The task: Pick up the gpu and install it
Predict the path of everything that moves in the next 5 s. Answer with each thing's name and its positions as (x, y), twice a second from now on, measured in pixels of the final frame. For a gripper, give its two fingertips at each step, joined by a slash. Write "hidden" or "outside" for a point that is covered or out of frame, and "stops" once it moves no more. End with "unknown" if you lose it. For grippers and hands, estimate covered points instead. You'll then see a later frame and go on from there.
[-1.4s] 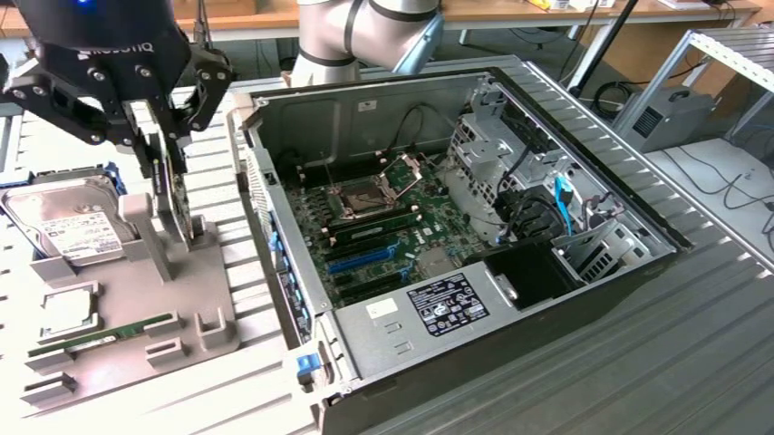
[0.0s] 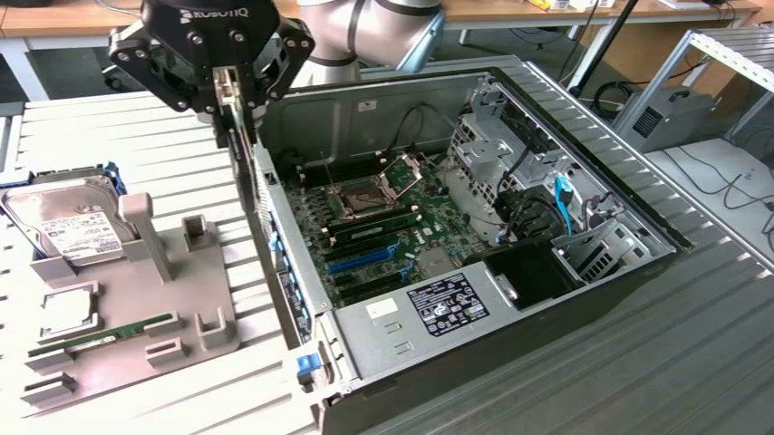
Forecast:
graphics card: (242, 150) (263, 146) (285, 142) (307, 139) (329, 135) (351, 132) (372, 129) (393, 124) (413, 120) (432, 115) (443, 112)
gripper: (247, 135)/(226, 138) (269, 131)/(249, 134) (291, 128)/(271, 131) (309, 125)/(290, 127) (334, 120)/(316, 123) (352, 118)/(335, 120) (376, 114)/(359, 116) (400, 110)/(384, 112) (418, 107)/(403, 109) (441, 103)/(426, 105) (460, 100)/(446, 102)

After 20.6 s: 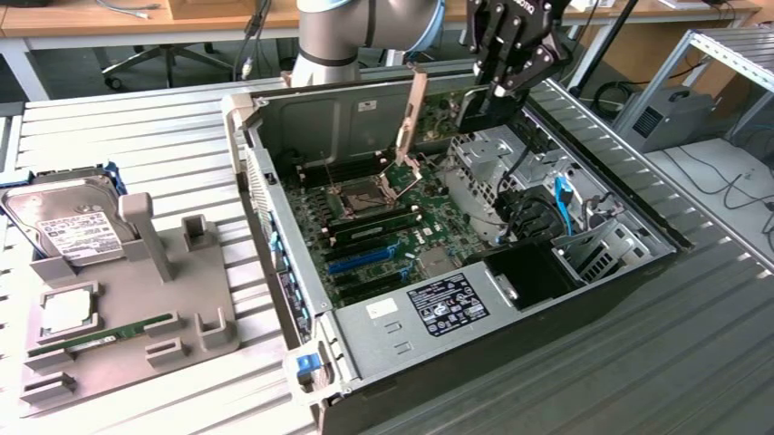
graphics card: (463, 112) (462, 113) (461, 113) (460, 113) (458, 114) (450, 115) (441, 117) (434, 117) (429, 118) (425, 119) (422, 120)
gripper: (480, 94)/(489, 104) (478, 95)/(487, 105) (478, 95)/(487, 105) (478, 95)/(487, 105) (478, 95)/(487, 105) (470, 97)/(479, 106) (459, 98)/(467, 108) (454, 99)/(462, 109) (450, 100)/(458, 110) (446, 100)/(454, 111) (443, 101)/(451, 111)

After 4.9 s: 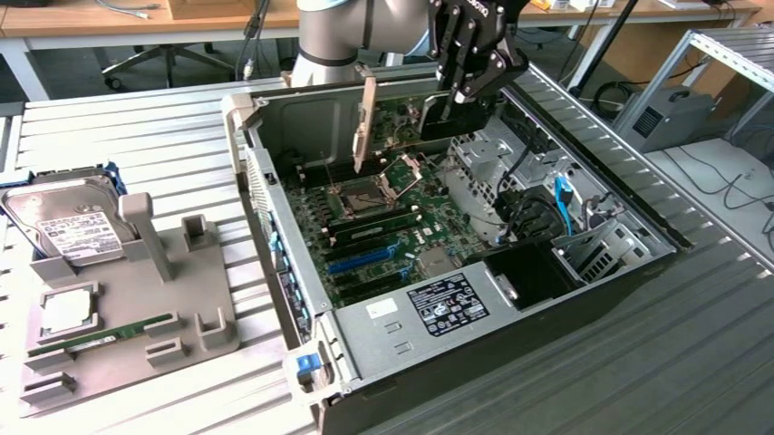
gripper: (444, 101)/(452, 111) (443, 101)/(451, 111) (443, 102)/(451, 112) (442, 105)/(450, 115) (442, 106)/(449, 116) (441, 106)/(449, 117) (441, 107)/(449, 117) (441, 107)/(449, 117) (441, 109)/(448, 119) (439, 113)/(447, 123) (438, 118)/(445, 128)

